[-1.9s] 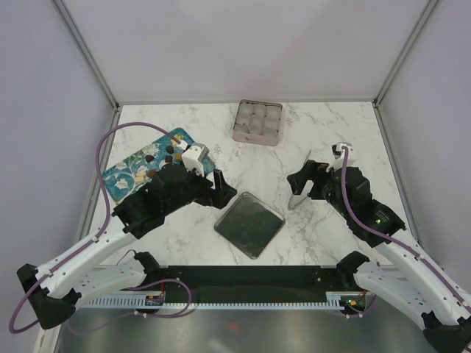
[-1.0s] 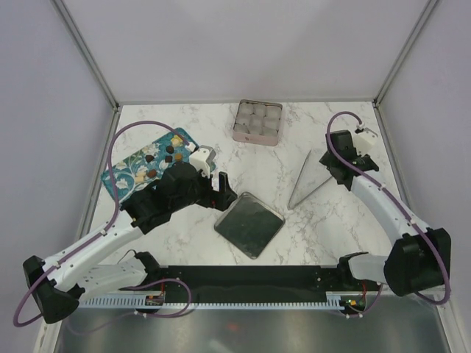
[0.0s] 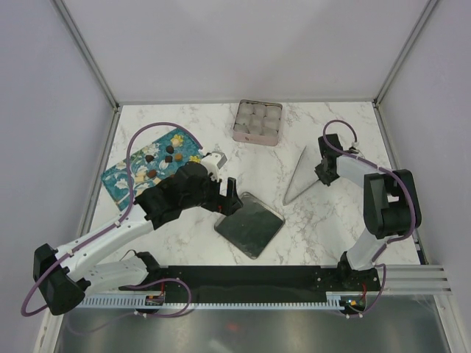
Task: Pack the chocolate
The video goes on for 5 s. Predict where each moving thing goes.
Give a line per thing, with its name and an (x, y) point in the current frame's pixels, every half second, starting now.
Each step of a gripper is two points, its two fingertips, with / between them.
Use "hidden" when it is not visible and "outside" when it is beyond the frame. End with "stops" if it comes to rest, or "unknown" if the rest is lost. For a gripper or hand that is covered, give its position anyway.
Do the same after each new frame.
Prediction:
metal tongs: (301, 180) (278, 163) (264, 163) (271, 160) (274, 159) (274, 159) (274, 159) (273, 158) (270, 162) (262, 155) (217, 152)
robot's left gripper: (220, 195)/(241, 203) (219, 195)/(241, 201) (219, 194)/(241, 200) (232, 167)/(255, 176) (250, 155)/(266, 171) (254, 153)/(267, 168) (255, 159)/(266, 174) (257, 159)/(266, 171) (254, 167)/(262, 178) (248, 150)/(259, 162) (201, 157)/(215, 162)
robot's right gripper: (322, 178)/(324, 180) (299, 170)/(299, 170) (285, 163)/(287, 175) (288, 143)/(300, 162) (321, 150)/(342, 156) (323, 167)/(346, 168) (321, 168)/(345, 169) (322, 167)/(345, 168) (322, 167)/(346, 169) (323, 169)/(346, 170) (315, 177)/(338, 178)

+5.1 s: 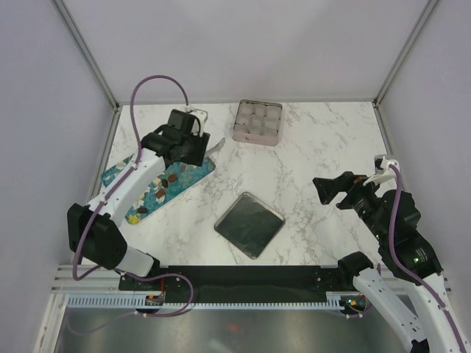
metal tongs: (202, 152) (167, 153) (165, 154) (166, 153) (167, 152) (168, 153) (170, 150) (179, 147) (175, 149) (172, 152) (172, 155)
robot's left gripper: (188, 156)/(202, 160) (159, 158)/(175, 158) (158, 163)/(171, 163) (162, 159)/(172, 157) (163, 155)/(174, 153) (165, 156)/(174, 155) (166, 155)/(173, 154) (172, 150)/(181, 149) (168, 152)/(178, 151) (169, 158)/(178, 157) (169, 161)/(180, 160)

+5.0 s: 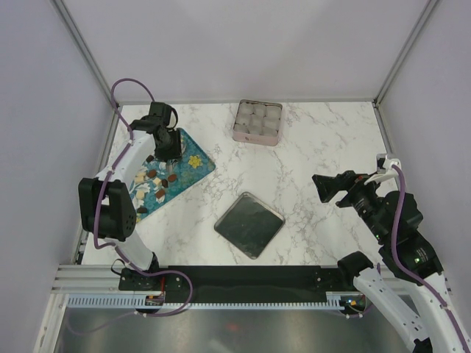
metal tongs: (172, 155) (172, 154) (183, 126) (219, 102) (233, 107) (234, 114) (227, 118) (212, 124) (198, 129) (176, 161) (170, 167)
white chocolate: hidden hidden (194, 111) (234, 87) (246, 93) (245, 101) (246, 105) (245, 108) stops
robot's left gripper: (169, 161)/(179, 160) (170, 161)/(177, 160) (178, 131)/(184, 130) (227, 114)/(233, 115) (228, 111)/(233, 112) (229, 118)/(234, 119) (229, 119)/(236, 120) (226, 121)/(233, 123) (193, 129)/(202, 130) (173, 170)/(182, 170) (164, 172)/(174, 171)

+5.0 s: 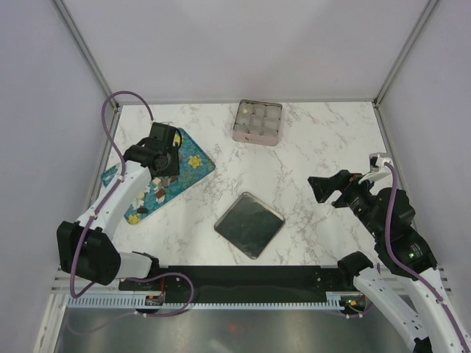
metal tongs: (170, 167) (171, 169) (174, 165) (176, 161) (201, 131) (238, 117) (247, 119) (249, 120) (248, 117) (243, 111) (194, 133)
round caramel chocolate: hidden hidden hidden (183, 144) (210, 112) (251, 100) (260, 103) (261, 106) (260, 111) stops
robot's left gripper: (164, 172)/(174, 171) (168, 176)/(178, 175) (170, 176)/(179, 176) (173, 168)/(180, 167) (197, 132)/(205, 132) (233, 118)/(239, 120) (242, 123)/(247, 125) (241, 122)/(248, 124) (240, 121)/(248, 124) (236, 112)/(243, 114) (182, 143)/(192, 144)
robot's right gripper: (310, 177)/(331, 177) (309, 176)/(331, 176) (308, 176)/(330, 176) (308, 175)/(329, 175) (307, 173)/(329, 173) (308, 170)/(331, 171) (311, 167)/(334, 169) (312, 167)/(335, 169) (313, 168)/(336, 169) stops

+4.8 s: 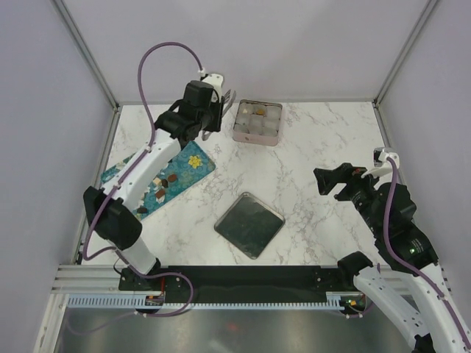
metal tongs: (219, 115) (166, 154) (167, 163) (168, 167) (170, 166) (170, 161) (169, 158) (214, 128) (245, 117) (258, 113) (259, 117)
dark chocolate: hidden (173, 152) (173, 152) hidden hidden hidden (175, 144) (225, 110) (257, 100) (269, 98) (271, 102)
robot's left gripper: (211, 119)/(219, 121) (161, 162)/(170, 161) (164, 169)/(173, 167) (165, 170)/(174, 169) (167, 168)/(175, 167) (167, 165)/(174, 163) (166, 160)/(173, 159) (200, 130)/(207, 130) (237, 121)/(243, 122) (250, 121)/(256, 122) (251, 125)/(257, 125)

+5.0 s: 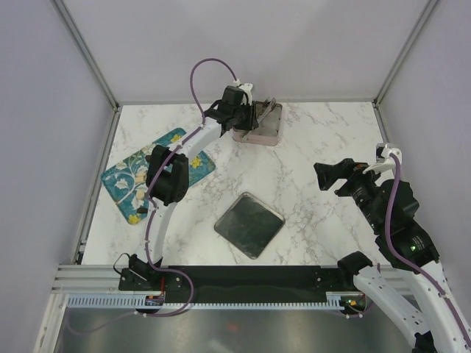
metal tongs: (259, 118) (259, 120) (259, 120) (257, 113) (201, 134) (162, 161) (158, 171) (159, 175) (160, 174) (162, 170) (162, 168)
dark chocolate: (271, 102) (270, 108) (270, 113) stops
robot's left gripper: (252, 125)/(257, 126) (251, 125)/(258, 126) (251, 125)/(258, 126) (250, 117)/(257, 118) (194, 134)/(203, 134) (152, 167)/(162, 165) (154, 177)/(164, 174) (156, 178)/(165, 176) (158, 174)/(165, 173) (155, 170)/(162, 168) (157, 169)/(163, 167)

